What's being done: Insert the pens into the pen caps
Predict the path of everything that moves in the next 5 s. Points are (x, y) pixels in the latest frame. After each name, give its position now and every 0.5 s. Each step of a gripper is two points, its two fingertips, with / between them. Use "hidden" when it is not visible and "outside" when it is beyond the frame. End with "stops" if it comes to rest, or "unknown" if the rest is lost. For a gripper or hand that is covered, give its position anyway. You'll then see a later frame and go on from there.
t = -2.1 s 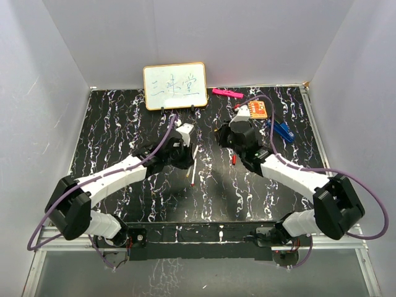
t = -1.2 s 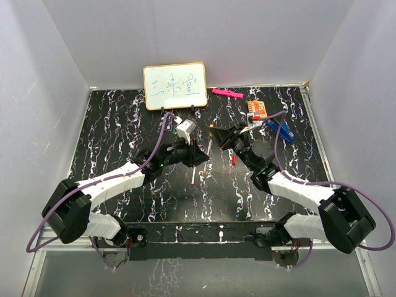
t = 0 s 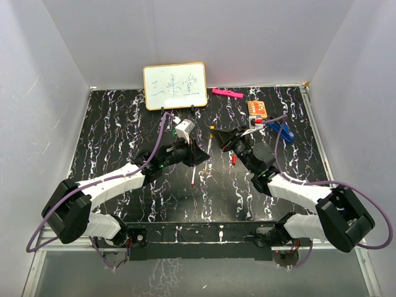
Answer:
white pen with yellow end: (208, 155) (207, 154) (205, 153) (201, 158) (201, 166) (204, 157) (204, 151) (203, 153) (201, 153) stops
yellow pen cap: (212, 132) (210, 132) (207, 137) (203, 142) (201, 149) (206, 141) (207, 135) (205, 136) (203, 137) (202, 136) (200, 135)
robot's left gripper: (208, 155)/(209, 156) (209, 154)/(209, 154) (205, 153)/(206, 153) (201, 151)/(201, 151) (198, 138)/(198, 138) (191, 142)/(195, 144) (195, 159)/(200, 161) (199, 159)/(203, 161) (202, 159)/(205, 160) (205, 159)/(205, 159) (203, 157)/(203, 157)
robot's right gripper: (212, 129)/(213, 129) (210, 130)/(211, 130) (207, 135)/(208, 134) (206, 135)/(206, 135) (201, 147)/(202, 146) (208, 139)/(209, 139) (208, 132)/(209, 132) (205, 135)/(206, 135) (204, 134)/(205, 134) (203, 135)/(203, 135) (199, 134)/(200, 134)

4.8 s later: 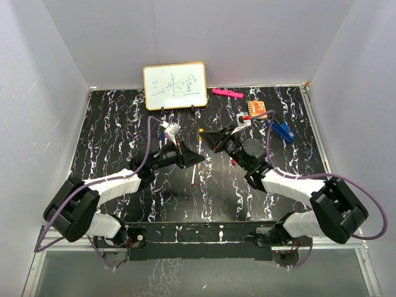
white pen with yellow end: (200, 151) (197, 153) (192, 145) (188, 137) (186, 140) (186, 148) (185, 148) (183, 148) (183, 147) hidden hidden
yellow pen cap: (200, 134) (198, 136) (192, 129) (188, 122) (188, 126) (189, 137) (189, 137) hidden hidden hidden hidden
robot's left gripper: (203, 156)/(204, 156) (201, 158)/(202, 158) (197, 151)/(197, 151) (188, 146)/(189, 147) (185, 150)/(186, 150) (183, 153)/(185, 153) (182, 153)/(184, 152) (183, 152)/(184, 152) (181, 148)/(186, 147) (181, 140)/(187, 140) (187, 167)/(195, 169)
robot's right gripper: (201, 133)/(201, 133) (198, 136)/(199, 136) (195, 147)/(195, 147) (205, 142)/(205, 142) (213, 141)/(213, 141) (212, 144)/(213, 144) (211, 144)/(212, 144) (212, 145)/(214, 145) (208, 144)/(224, 145) (226, 141)/(245, 147) (231, 149)/(247, 154)

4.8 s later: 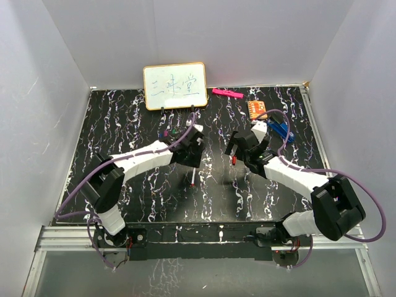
white pen with red end: (194, 172) (194, 172) (194, 172) (193, 172) (193, 173) (192, 173) (192, 176) (192, 177) (192, 177) (198, 168) (208, 160)
red pen cap: (234, 160) (234, 160) (234, 160) (234, 160) (234, 160) (234, 160) hidden hidden hidden (228, 137) (226, 135)
robot's left gripper: (189, 162)/(196, 163) (187, 171)/(195, 173) (187, 174)/(195, 176) (189, 175)/(195, 176) (193, 176)/(194, 176) (193, 176)/(194, 176) (193, 177)/(193, 177) (192, 181)/(193, 181) (193, 179)/(193, 179) (197, 172)/(197, 172) (207, 164)/(207, 164)
robot's right gripper: (230, 147)/(249, 153) (231, 151)/(247, 155) (232, 152)/(245, 156) (231, 153)/(244, 156) (231, 153)/(243, 156) (233, 156)/(240, 158) (231, 155)/(238, 157) (233, 158)/(237, 159) (233, 158)/(233, 158) (230, 149)/(231, 149) (228, 135)/(228, 135)

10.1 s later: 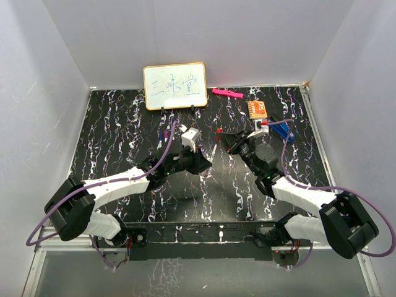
white pen with red end: (212, 159) (212, 159) (212, 158) (212, 157) (213, 155) (212, 155) (212, 153) (211, 152) (211, 150) (208, 149) (206, 148)
red pen cap: (218, 134) (217, 135) (217, 135) (217, 135) (217, 133) (217, 133) (215, 134) (214, 135) (215, 134) (211, 133) (209, 132)
robot's left gripper: (211, 164)/(211, 164) (211, 163)/(211, 163) (211, 162)/(212, 162) (211, 161)/(211, 161) (212, 157)/(212, 157) (212, 157)/(212, 158) (211, 155)/(211, 156) (210, 153)/(211, 153) (211, 151)/(212, 151) (208, 148)/(208, 148) (206, 148)/(207, 148)
robot's right gripper: (219, 133)/(219, 133) (219, 133)/(219, 133) (218, 133)/(218, 133) (217, 134)/(217, 134) (218, 131)/(218, 131) (218, 131)/(218, 131) (216, 133)/(216, 133) (214, 134)/(214, 134) (215, 135)/(215, 135) (211, 134)/(211, 134) (209, 133)/(210, 133)

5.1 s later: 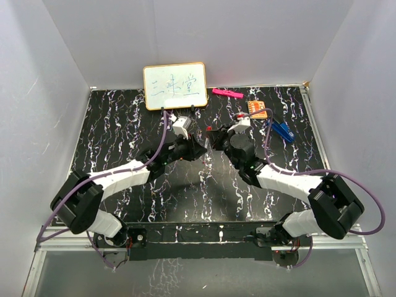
white pen with red end: (205, 148) (207, 160) (209, 153) (207, 152) (205, 152) (204, 154) (203, 154) (203, 156) (204, 159) (201, 152) (198, 146)
red pen cap: (209, 131) (209, 142) (211, 137) (209, 136) (207, 135) (206, 137) (205, 137) (205, 139) (206, 144) hidden hidden
robot's left gripper: (204, 148)/(206, 148) (198, 135)/(207, 138) (198, 157)/(206, 161) (204, 158)/(210, 161) (210, 157)/(210, 157) (207, 158)/(207, 158) (205, 157)/(205, 157) (203, 157)/(205, 157) (189, 151)/(200, 153) (167, 149)/(180, 150) (164, 152)/(178, 153)
robot's right gripper: (209, 132)/(209, 132) (210, 142)/(210, 142) (212, 135)/(213, 135) (208, 134)/(208, 134) (207, 135)/(208, 135) (205, 138)/(206, 138) (204, 137)/(204, 137) (203, 138)/(204, 138) (203, 144)/(204, 144) (197, 136)/(197, 136) (198, 133)/(198, 133)

